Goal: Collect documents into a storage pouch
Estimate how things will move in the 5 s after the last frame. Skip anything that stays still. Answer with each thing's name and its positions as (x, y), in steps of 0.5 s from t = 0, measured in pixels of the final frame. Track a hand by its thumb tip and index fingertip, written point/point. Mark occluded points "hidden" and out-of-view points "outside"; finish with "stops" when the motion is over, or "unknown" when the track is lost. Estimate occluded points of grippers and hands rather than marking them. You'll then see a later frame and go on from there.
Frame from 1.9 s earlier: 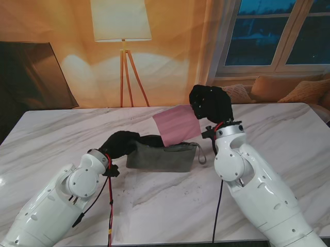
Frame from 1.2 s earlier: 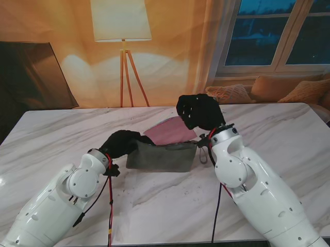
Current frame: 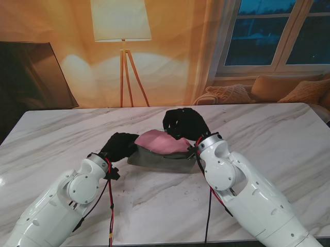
right black-gloved robot hand: (170, 132)/(165, 129) (167, 130)/(165, 126) (173, 129)/(171, 117) (173, 133)/(173, 116) (169, 139)/(170, 122) (168, 135)/(170, 121) (170, 132)/(170, 120) (170, 132)/(170, 120) (168, 135)/(169, 123) (168, 135)/(169, 124) (171, 135)/(171, 122)

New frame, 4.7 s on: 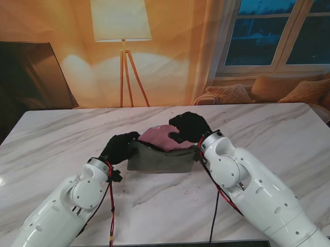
right black-gloved robot hand: (169, 135)/(170, 123) (172, 134)/(172, 122) (172, 137)/(171, 124) (172, 138)/(172, 124) (170, 140)/(169, 126) (166, 141)/(167, 129) (161, 140)/(162, 129) (159, 136)/(160, 124) (161, 134)/(160, 122) (163, 135)/(163, 122) (163, 135)/(163, 123)

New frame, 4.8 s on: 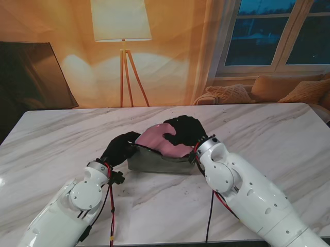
left black-gloved robot hand: (137, 149)/(144, 137) (138, 148)/(144, 135) (139, 147)/(143, 133) (139, 147)/(144, 133) (135, 143)/(139, 130) (129, 145)/(130, 128) (128, 151)/(129, 133) (132, 152)/(132, 139) (136, 151)/(133, 140) stops
right black-gloved robot hand: (163, 135)/(163, 123) (163, 134)/(162, 122) (164, 136)/(162, 124) (164, 136)/(162, 126) (163, 136)/(161, 126) (163, 135)/(160, 125) (162, 137)/(159, 126) (161, 141)/(158, 130) (158, 143)/(156, 131) (158, 141)/(158, 130) (161, 136)/(161, 129)

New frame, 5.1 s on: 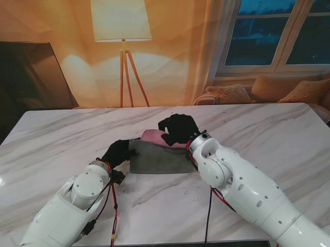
right black-gloved robot hand: (161, 136)/(161, 129) (156, 143)/(153, 135) (157, 144)/(154, 137) (160, 143)/(158, 134) (161, 139)/(158, 130) (162, 135)/(158, 125) (162, 136)/(158, 127) (161, 139)/(157, 130) (161, 142)/(156, 134) stops

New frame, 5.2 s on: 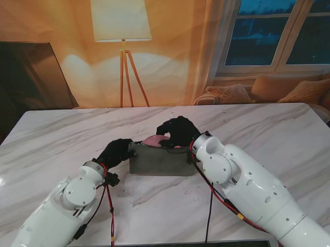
right black-gloved robot hand: (159, 143)/(157, 135) (158, 139)/(157, 128) (157, 140)/(155, 131) (156, 143)/(153, 133) (157, 144)/(153, 135) (160, 137)/(158, 133) (157, 140)/(155, 137) (160, 139)/(159, 134) (162, 139)/(160, 130) (162, 140)/(159, 133) (161, 143)/(157, 135)

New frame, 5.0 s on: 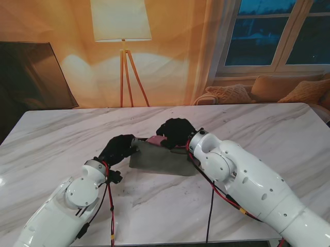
pink paper sheet: (166, 150) (165, 153) (164, 154) (165, 155) (165, 156) stops
right black-gloved robot hand: (161, 143)/(157, 135) (157, 148)/(153, 139) (157, 149)/(153, 141) (158, 149)/(155, 142) (158, 150)/(155, 142) (160, 151)/(156, 143) (159, 150)/(154, 142) (155, 149)/(150, 142) (154, 150)/(150, 143) (160, 148)/(158, 141) (180, 139)/(183, 132)

